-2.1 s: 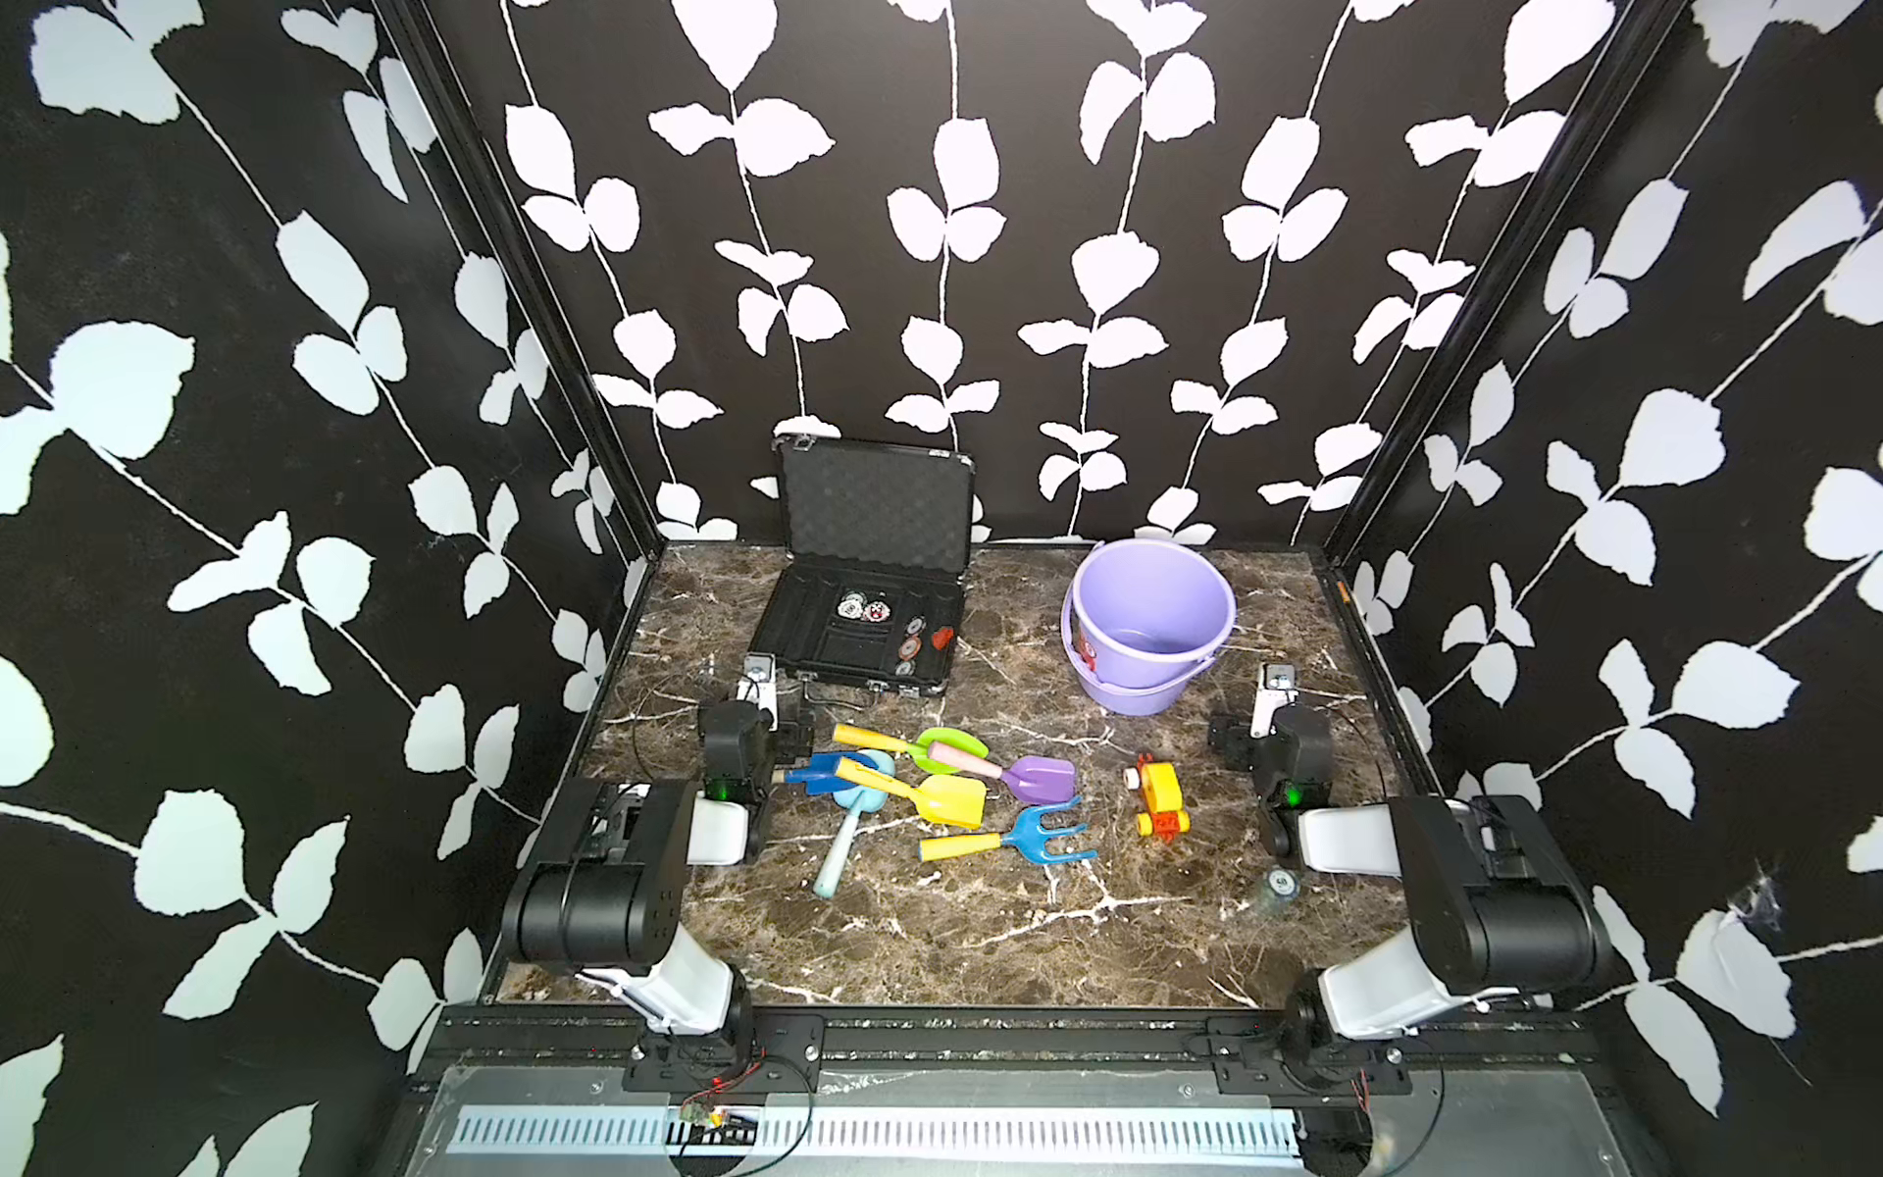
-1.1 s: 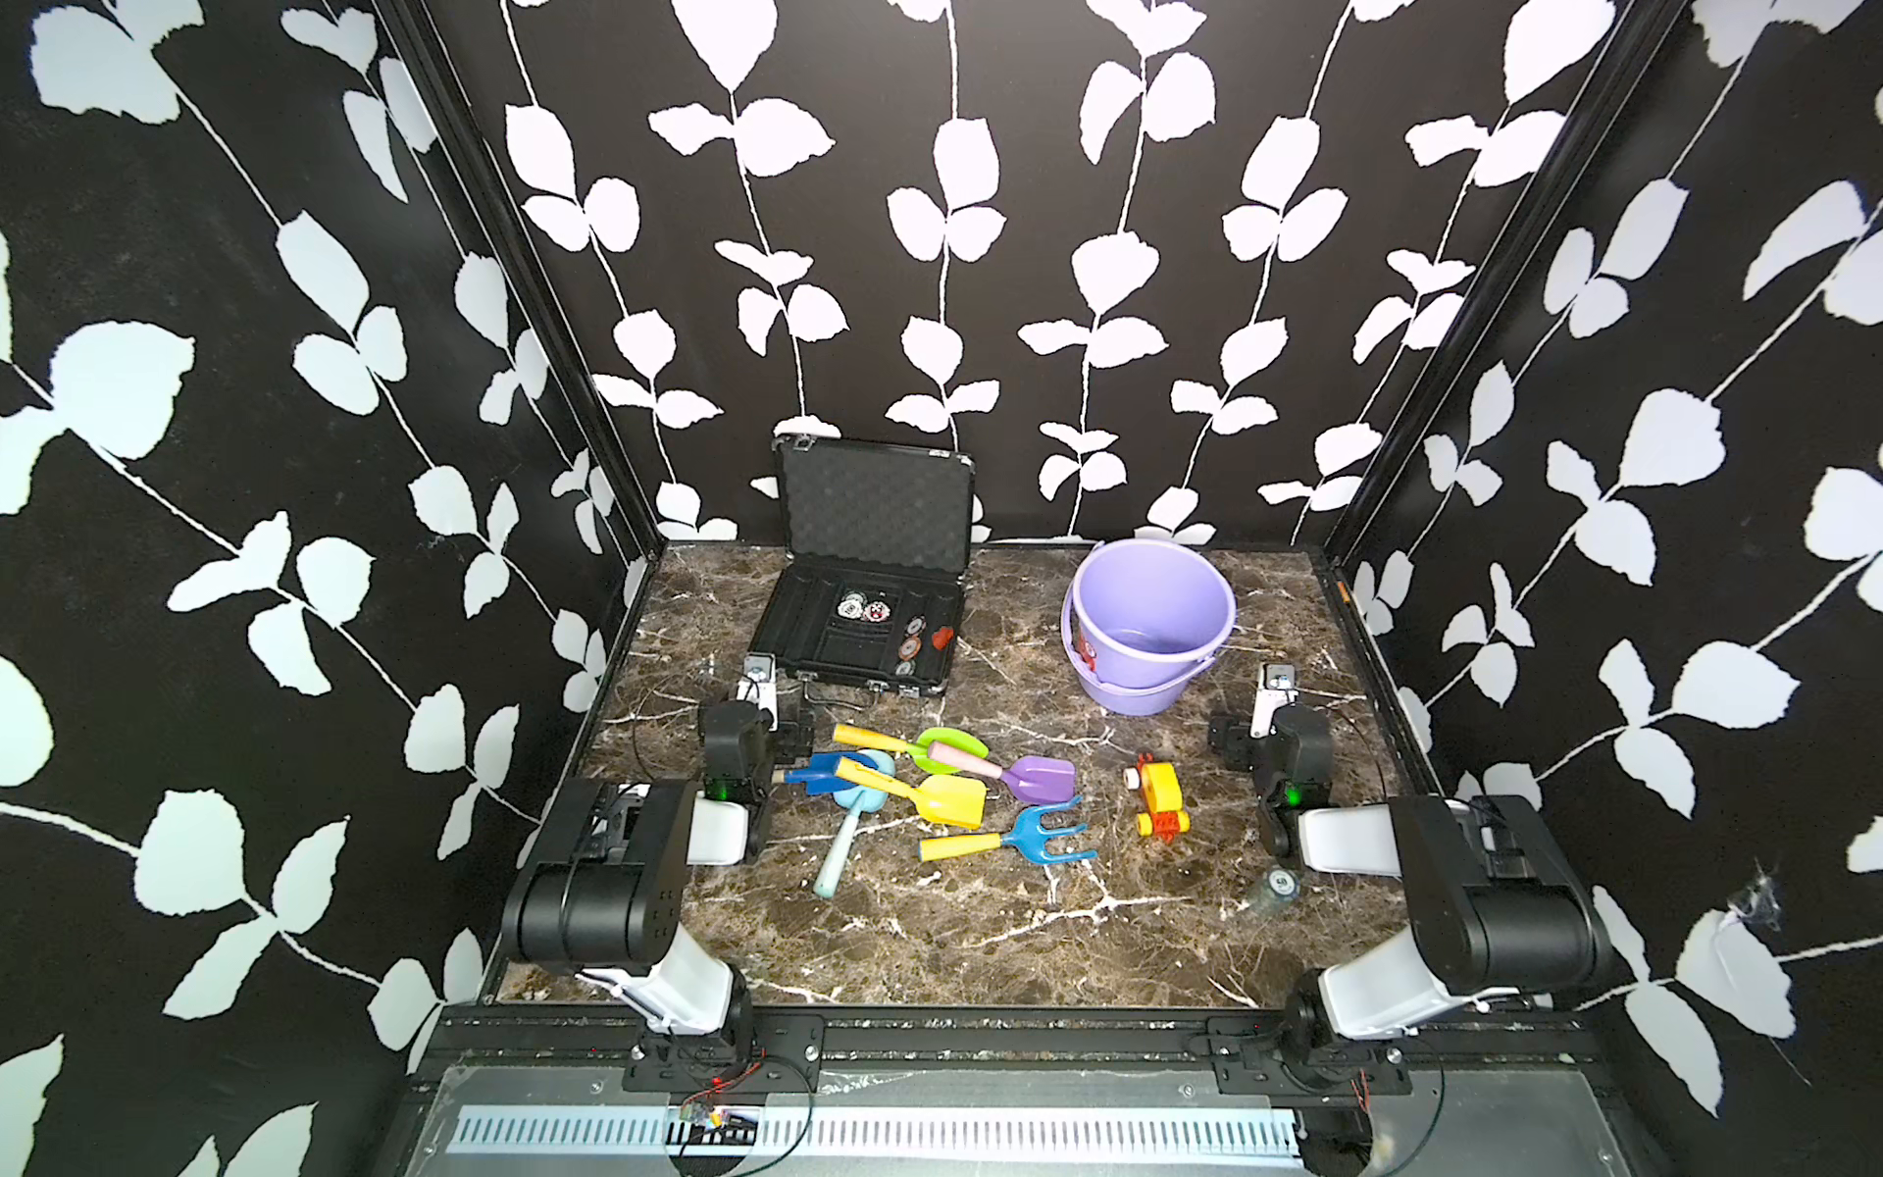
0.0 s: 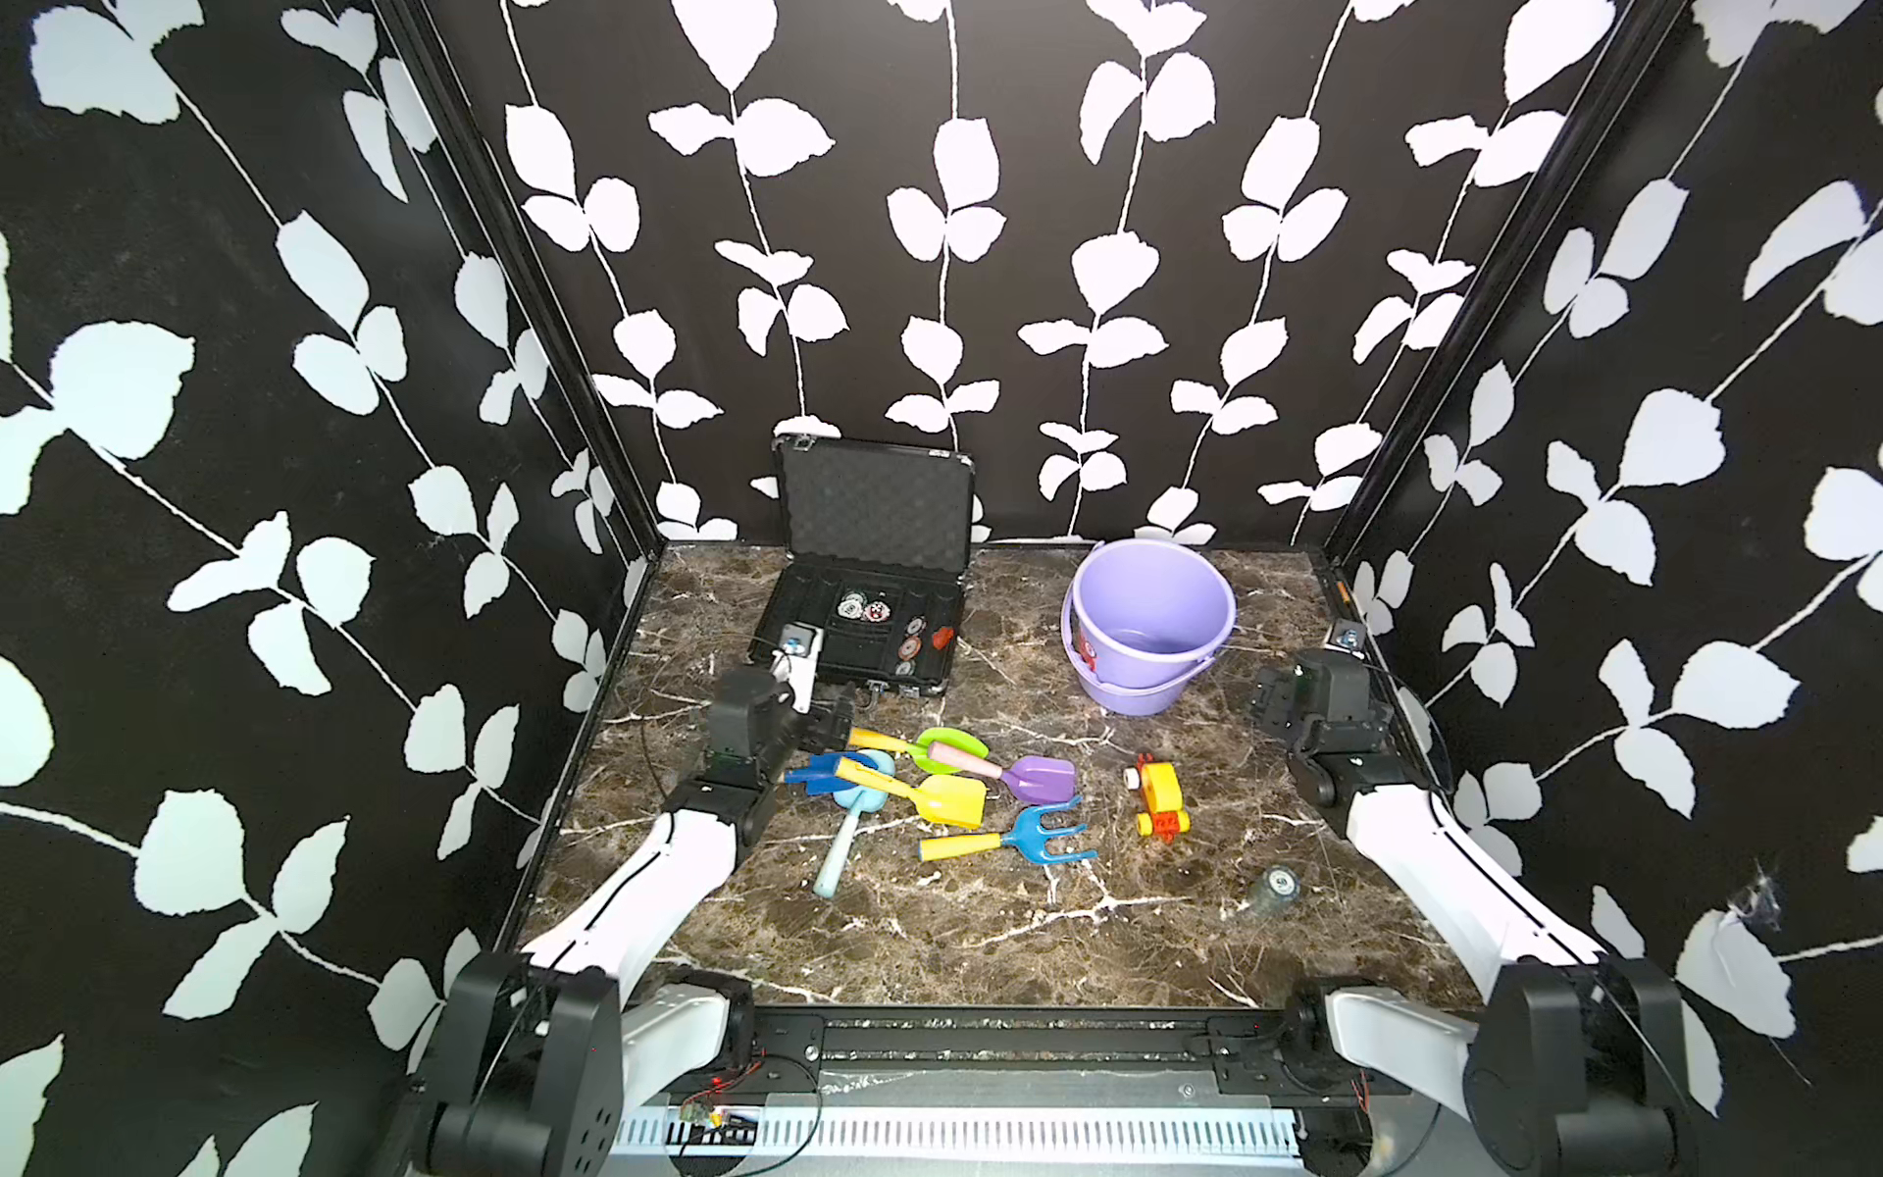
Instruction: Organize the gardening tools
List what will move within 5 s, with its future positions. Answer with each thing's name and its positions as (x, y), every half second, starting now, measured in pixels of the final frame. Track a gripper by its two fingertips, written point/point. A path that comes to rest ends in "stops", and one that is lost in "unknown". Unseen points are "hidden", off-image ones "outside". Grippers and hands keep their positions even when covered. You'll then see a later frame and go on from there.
blue hand rake with yellow handle: (1018, 839) (1018, 839) (1018, 839) (1018, 839) (1018, 839) (1016, 835) (1013, 829) (1011, 803) (1006, 762) (1004, 731) (1011, 712)
robot's left gripper: (779, 666)/(852, 687) (859, 720)/(927, 757) (944, 799)/(988, 847) (963, 812)/(995, 858) (959, 829)/(984, 863) (968, 842)/(986, 867) (973, 847)/(982, 861) (969, 831)/(979, 844) (959, 795)/(971, 808) (964, 759)/(979, 770) (985, 743)/(1000, 753)
robot's right gripper: (1275, 679)/(1355, 705) (1270, 685)/(1350, 712) (1264, 694)/(1344, 720) (1264, 694)/(1344, 721) (1264, 694)/(1344, 721) (1265, 696)/(1345, 722) (1262, 694)/(1341, 720) (1244, 689)/(1324, 711) (1212, 685)/(1286, 700) (1121, 693)/(1181, 688) (1054, 685)/(1094, 674)

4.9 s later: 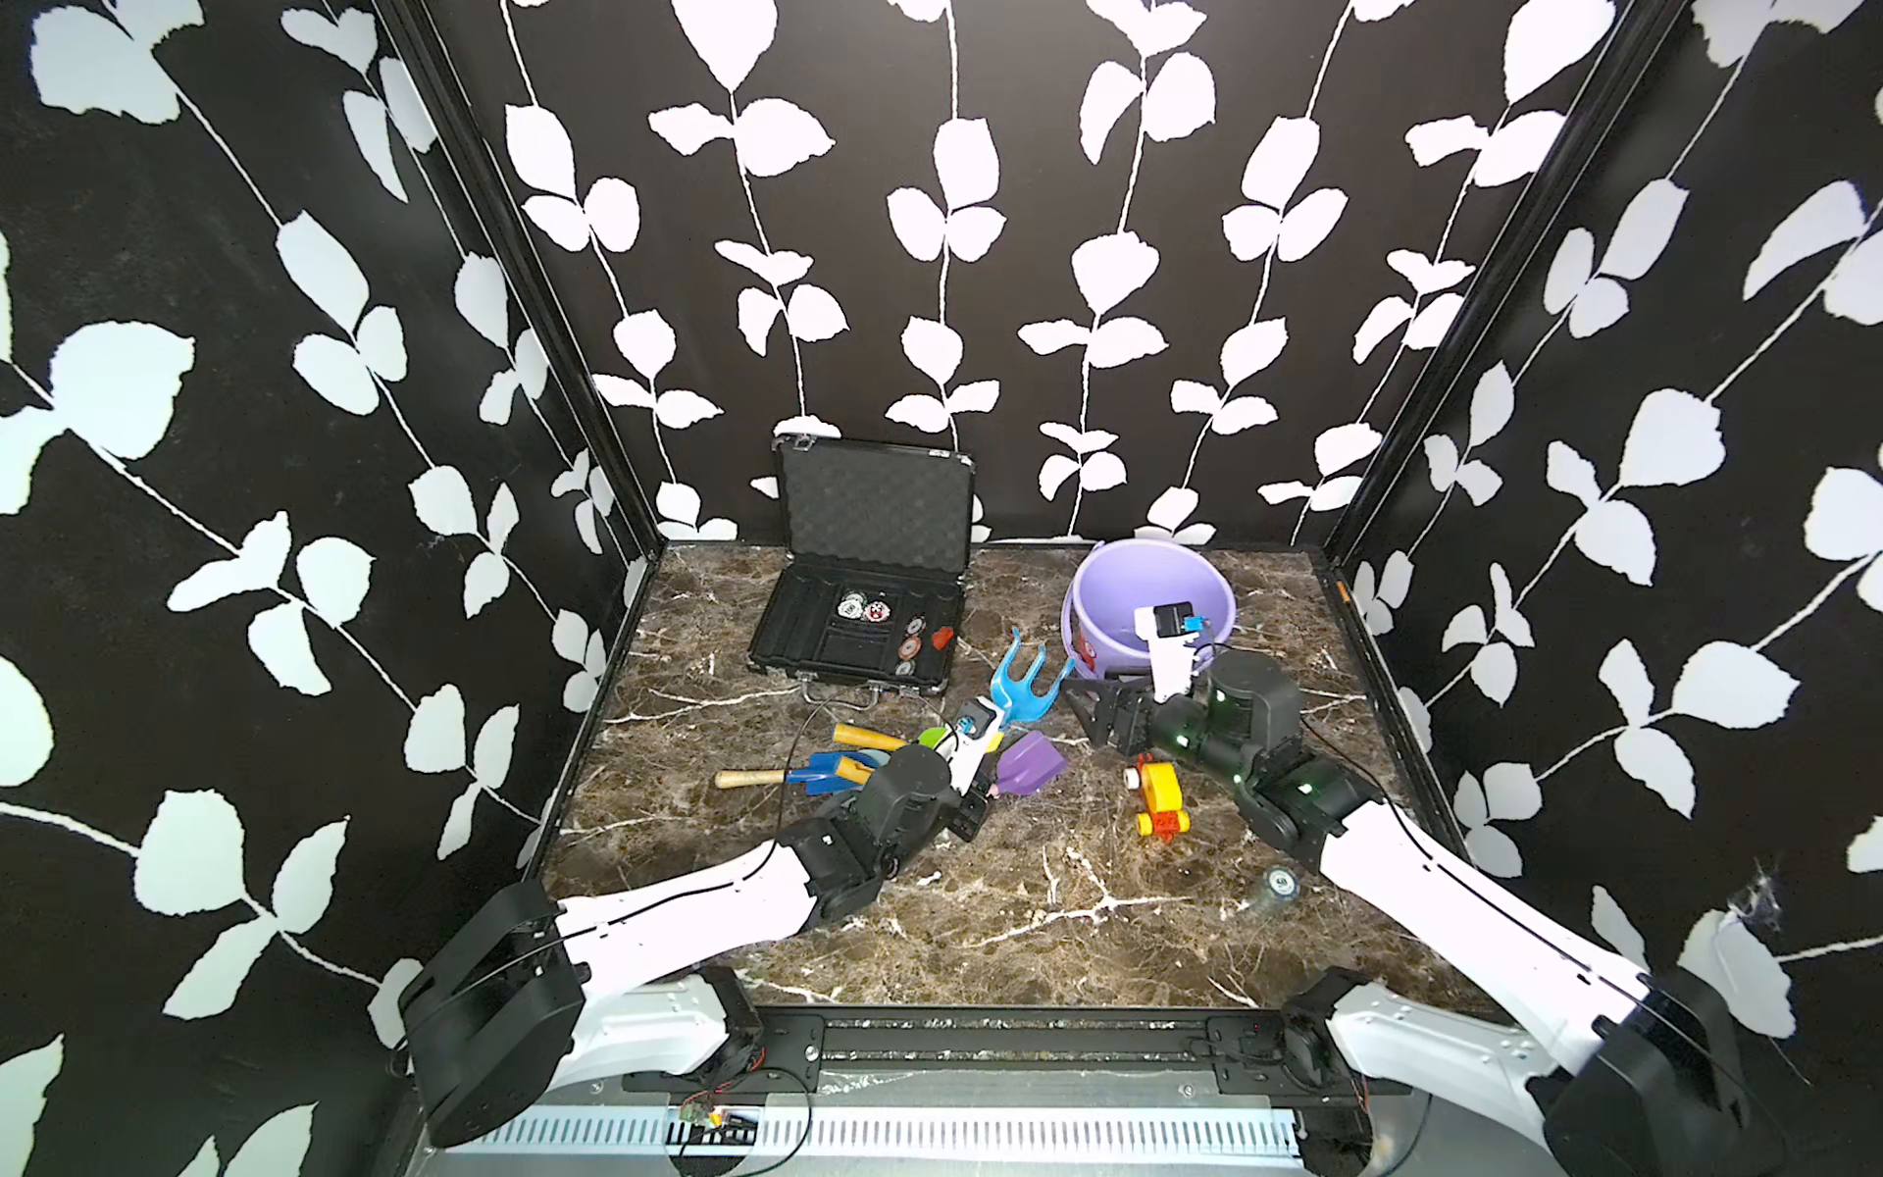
blue hand rake with yellow handle: (1009, 712) (1017, 712) (1034, 684) (1059, 632) (1118, 569) (1140, 574) (1144, 594) (1141, 614) stops
robot's left gripper: (982, 744)/(996, 754) (994, 747)/(1008, 758) (998, 743)/(1013, 753) (947, 716)/(1017, 751) (917, 720)/(990, 748) (910, 722)/(984, 746) (895, 733)/(971, 755) (885, 745)/(960, 766) (891, 745)/(965, 770) (920, 746)/(986, 779) (955, 760)/(992, 786)
robot's right gripper: (1060, 687)/(1102, 675) (1043, 680)/(1070, 673) (1051, 667)/(1054, 666) (1063, 618)/(1067, 617) (1164, 522)/(1171, 522) (1190, 517)/(1196, 517) (1160, 559)/(1166, 558) (1152, 583)/(1157, 582) (1133, 591)/(1188, 584) (1156, 595)/(1232, 595) (1193, 653)/(1273, 663)

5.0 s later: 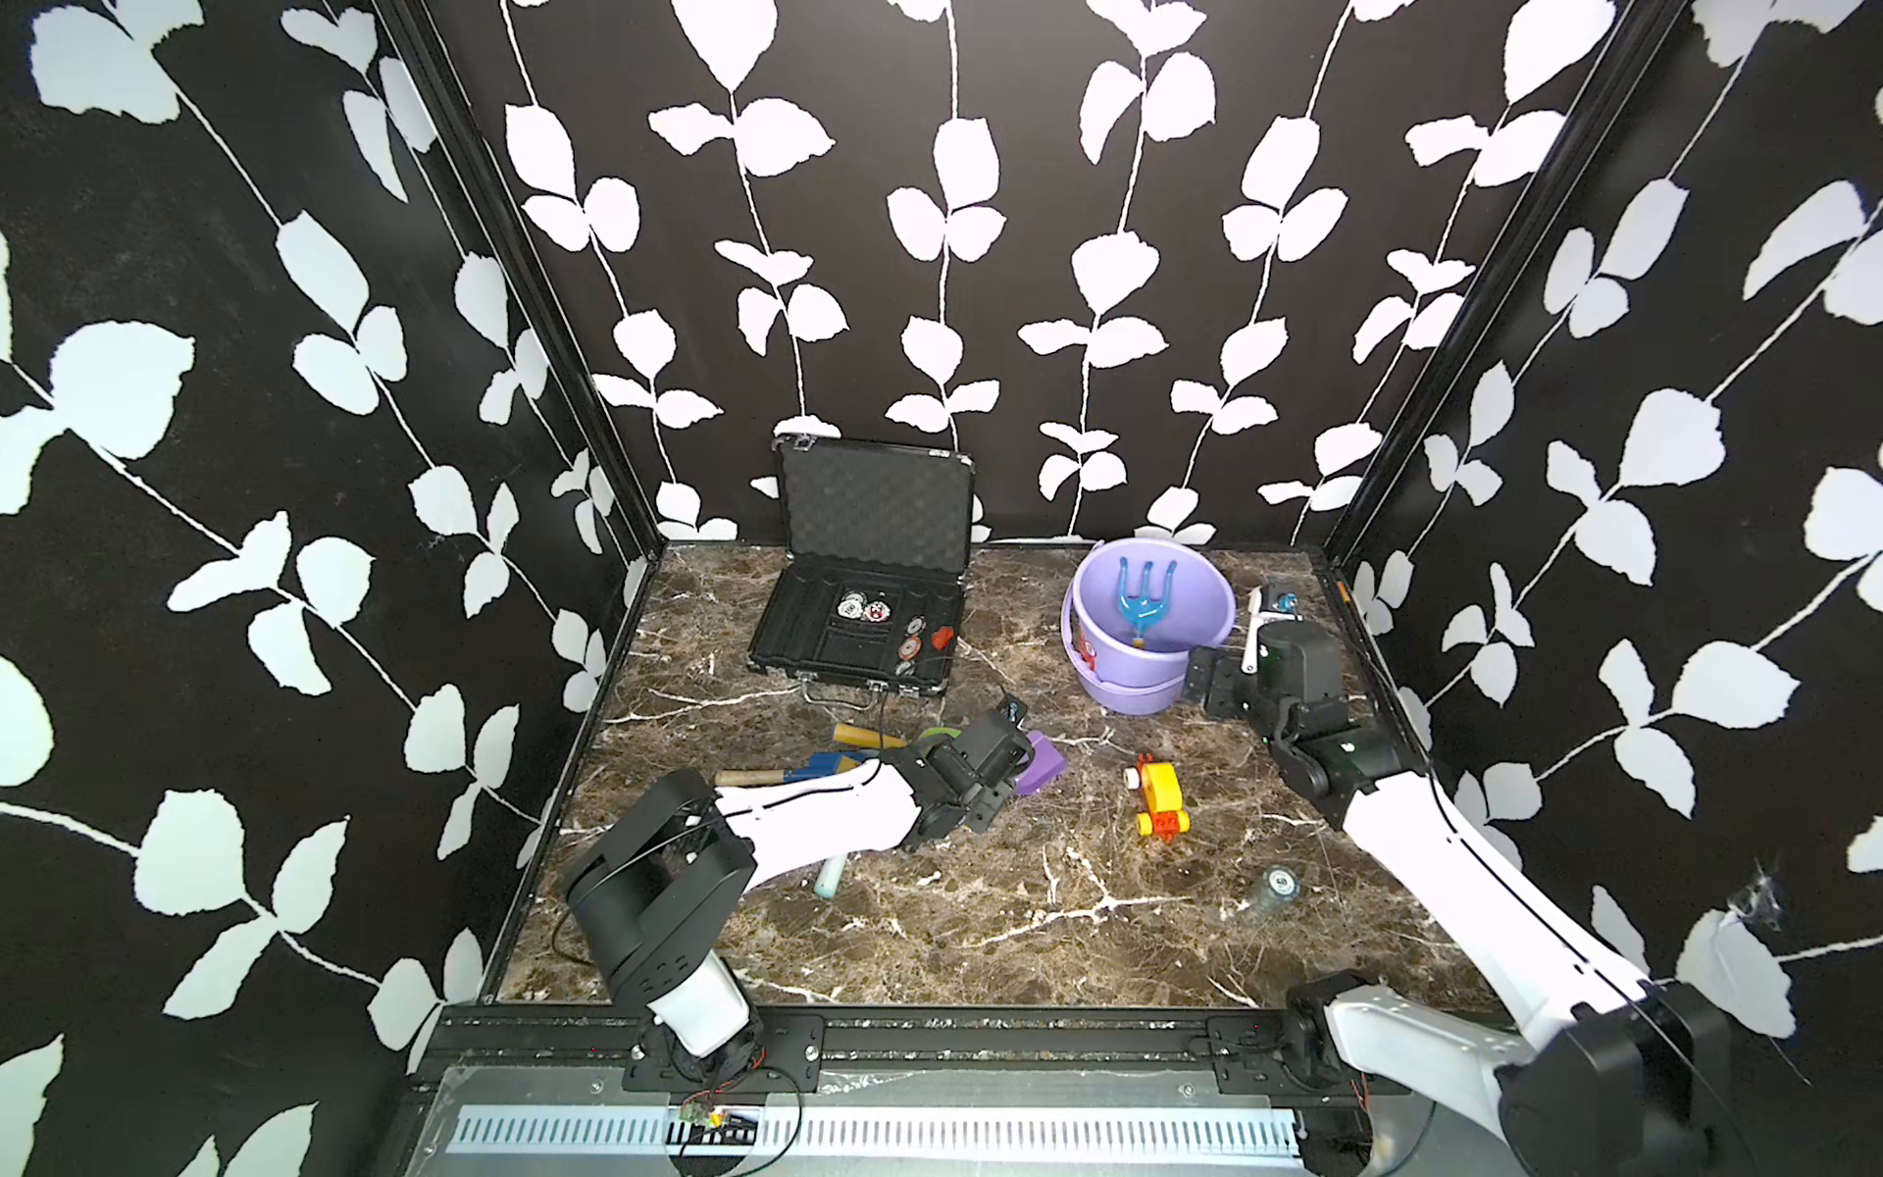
purple shovel with pink handle: (1015, 774) (1015, 774) (1014, 773) (1004, 769) (1005, 751) (996, 714) (1013, 699) (1032, 694) (1039, 697) (1041, 696) (1068, 668)
robot's left gripper: (955, 760)/(992, 786) (957, 784)/(985, 808) (952, 793)/(975, 815) (962, 797)/(974, 809) (960, 791)/(972, 803) (954, 764)/(968, 774) (974, 744)/(989, 754) (998, 741)/(1012, 752) (1004, 744)/(1017, 756) (999, 735)/(1029, 763) (974, 722)/(1038, 768)
robot's right gripper: (1193, 653)/(1273, 663) (1207, 676)/(1288, 690) (1204, 687)/(1283, 704) (1198, 692)/(1276, 709) (1198, 695)/(1275, 712) (1180, 701)/(1253, 713) (1107, 681)/(1170, 677) (1042, 670)/(1093, 662) (1044, 676)/(1073, 671) (1057, 672)/(1062, 671) (1071, 638)/(1076, 636)

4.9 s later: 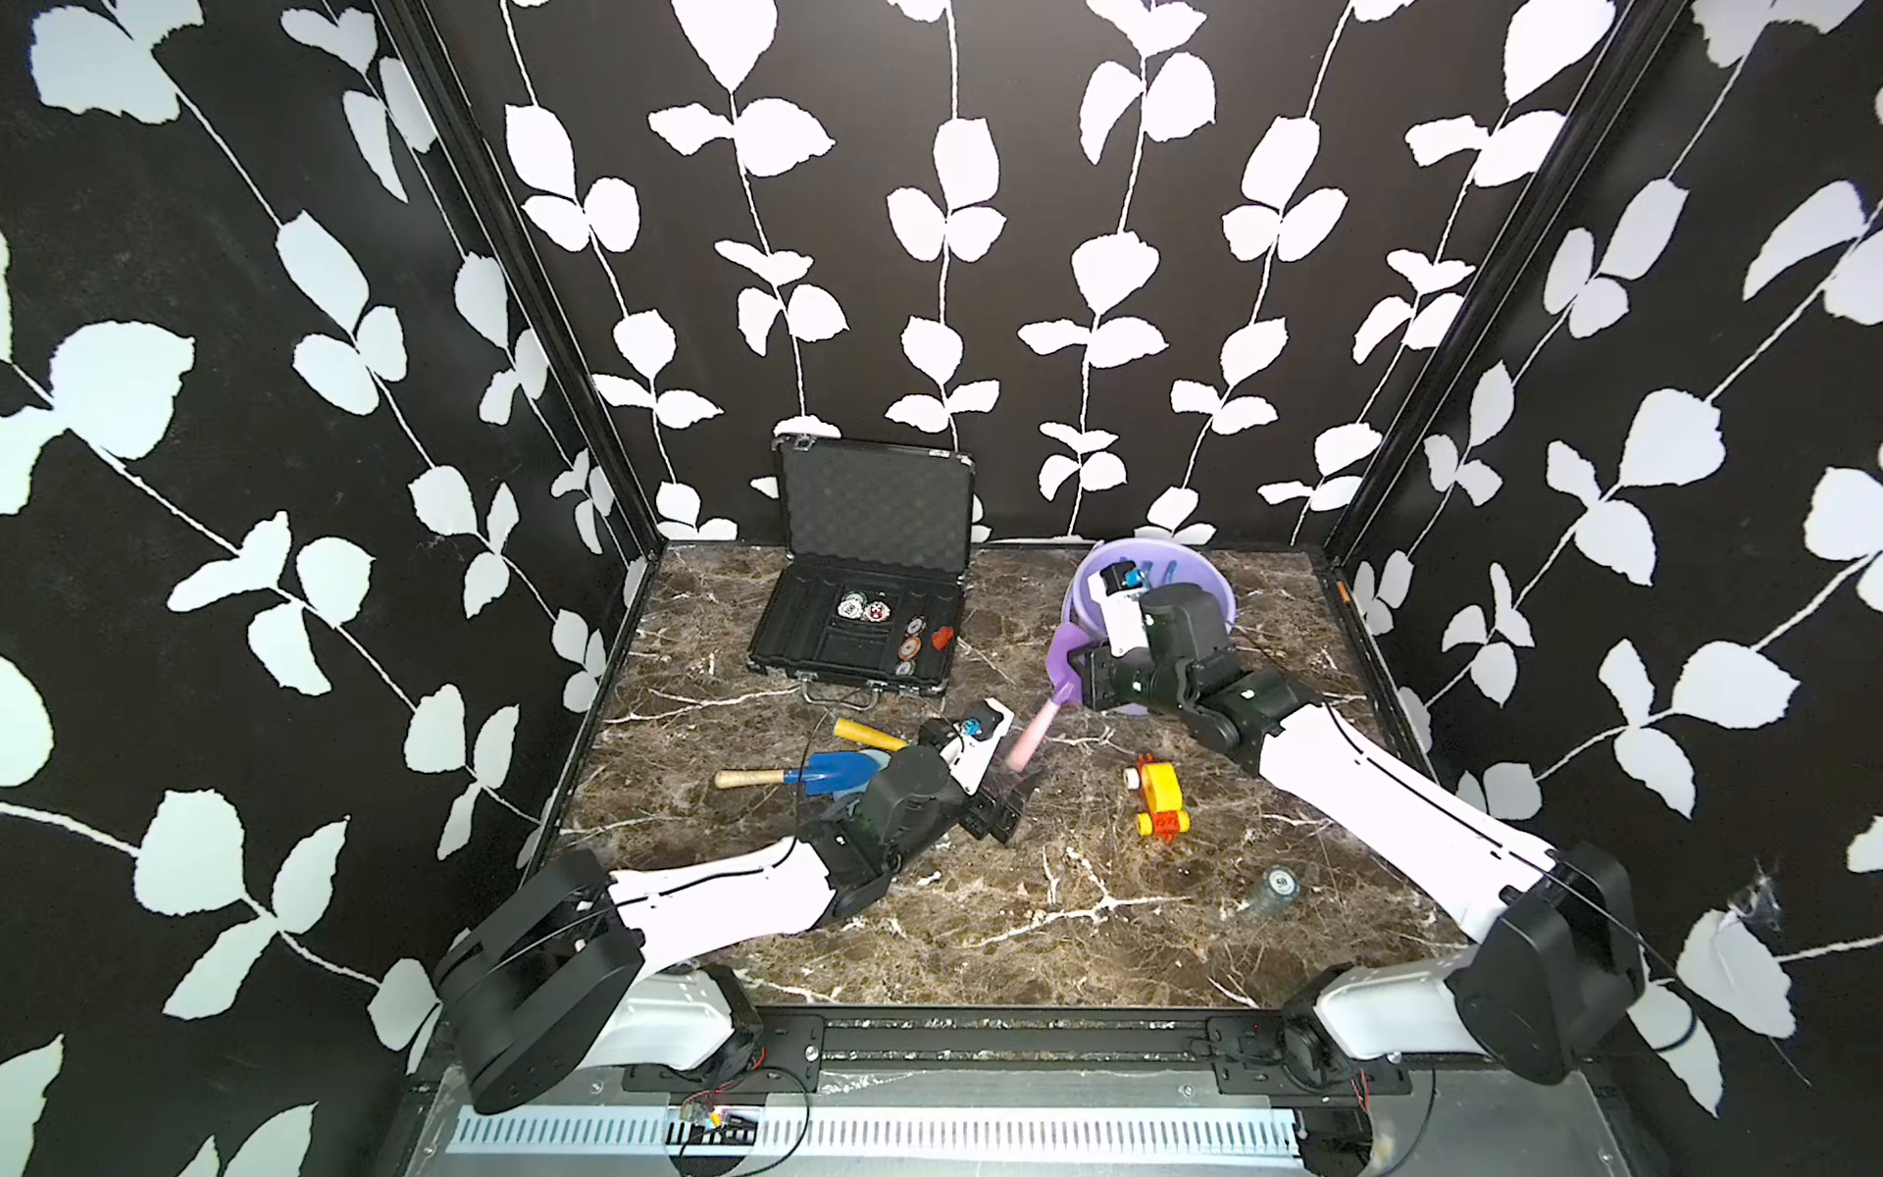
purple shovel with pink handle: (1056, 689) (1113, 588) (1153, 562) (1167, 587) (1159, 609) (1158, 623) hidden hidden hidden hidden hidden
robot's left gripper: (976, 724)/(1038, 772) (954, 718)/(1022, 759) (921, 716)/(993, 751) (886, 727)/(961, 753) (858, 740)/(936, 760) (818, 773)/(897, 785) (824, 789)/(901, 813) (851, 788)/(910, 819) (866, 806)/(912, 837) (872, 824)/(914, 852) (909, 830)/(938, 848)
robot's right gripper: (1068, 657)/(1074, 656) (1120, 554)/(1127, 553) (1205, 521)/(1212, 520) (1184, 566)/(1190, 565) (1163, 589)/(1170, 588) (1164, 612)/(1175, 610) (1141, 617)/(1205, 610) (1167, 634)/(1248, 635) (1196, 671)/(1278, 681) (1222, 681)/(1308, 695) (1211, 685)/(1296, 697)

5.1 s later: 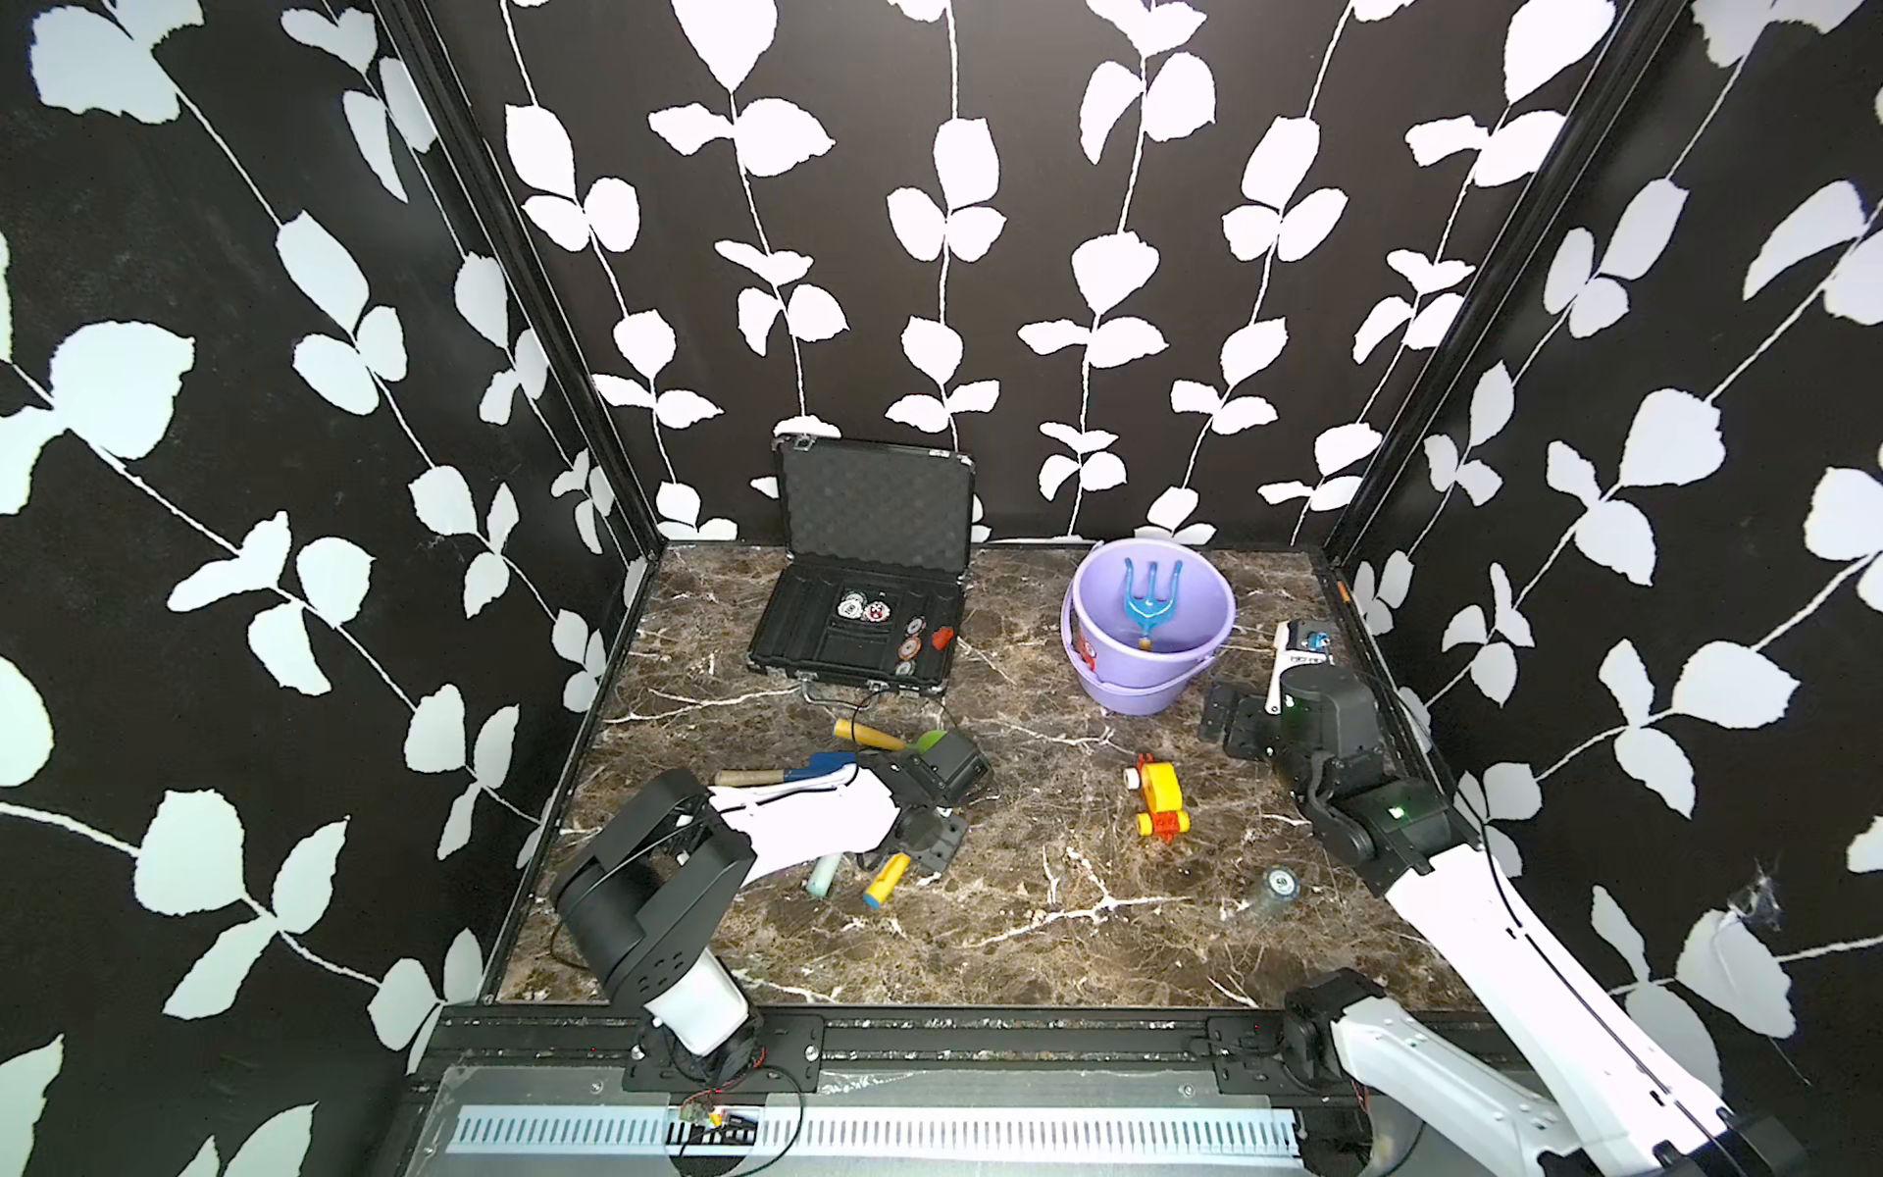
yellow shovel: (915, 833) (960, 826) (969, 816) (974, 822) (974, 817) (984, 790) (983, 775) (983, 767) (1001, 737) (1050, 653) (1117, 585)
robot's left gripper: (915, 830)/(942, 846) (955, 821)/(982, 838) (953, 847)/(983, 866) (942, 864)/(955, 872) (939, 854)/(952, 862) (959, 820)/(971, 829) (962, 805)/(974, 813) (957, 801)/(970, 810) (901, 771)/(971, 803) (817, 781)/(894, 790) (790, 795)/(868, 799)
robot's right gripper: (1211, 685)/(1295, 698) (1207, 684)/(1290, 698) (1201, 686)/(1281, 699) (1171, 693)/(1246, 702) (1077, 726)/(1137, 718) (1022, 735)/(1067, 728) (987, 742)/(1022, 736) (985, 740)/(989, 739) (1000, 724)/(1005, 721) (1063, 619)/(1070, 616) (1140, 546)/(1148, 545)

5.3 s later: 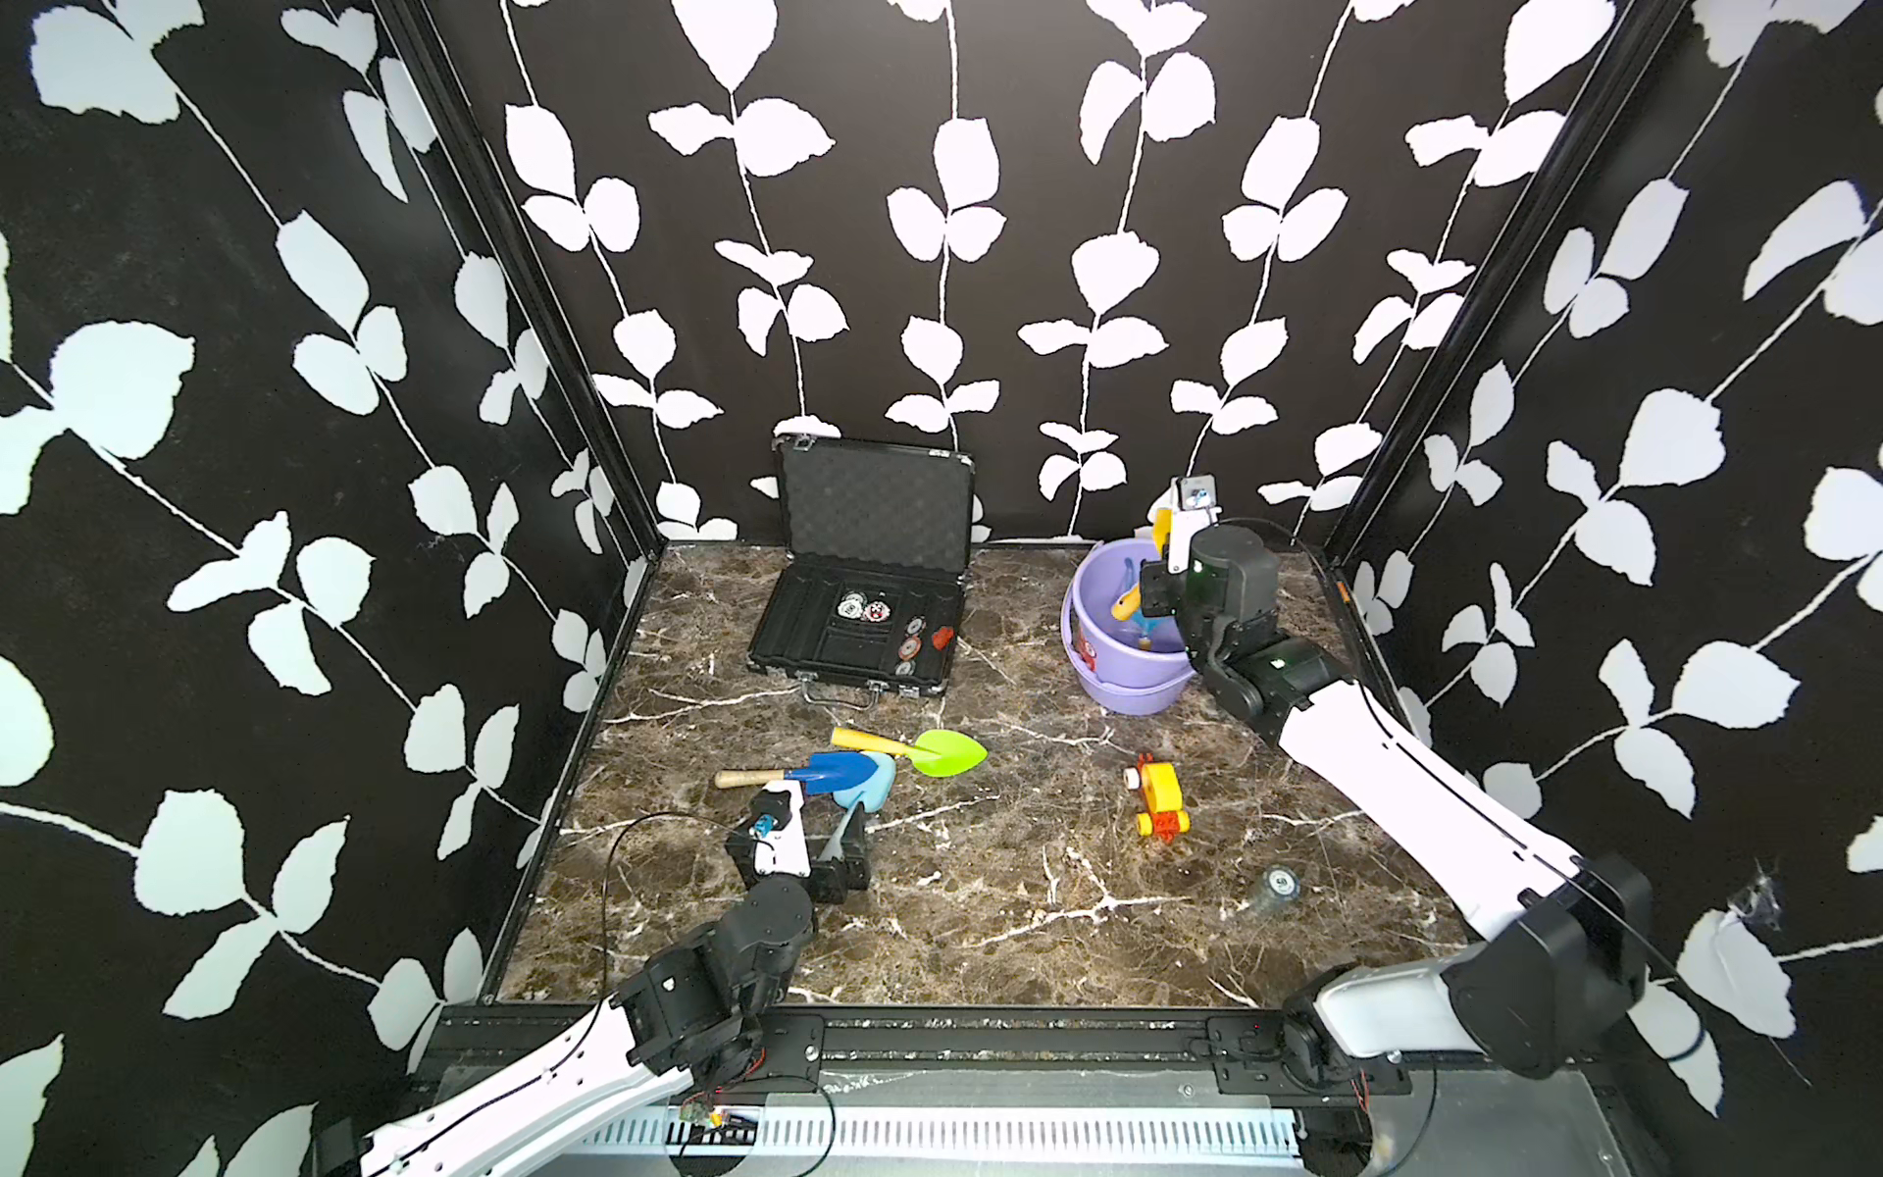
yellow shovel: (1153, 559) (1131, 582) (1124, 600) (1118, 609) stops
robot's left gripper: (781, 802)/(861, 806) (772, 813)/(853, 815) (790, 821)/(870, 829) (785, 826)/(864, 831) (745, 773)/(829, 772) (787, 730)/(854, 748) (863, 710)/(905, 740) (881, 726)/(912, 755) (877, 739)/(904, 768) (880, 746)/(899, 769) (902, 751)/(908, 759)
robot's right gripper: (1168, 538)/(1176, 537) (1132, 568)/(1140, 567) (1122, 593)/(1129, 592) (1116, 605)/(1132, 601) (1096, 608)/(1159, 598) (1120, 624)/(1197, 617) (1157, 638)/(1239, 637) stops

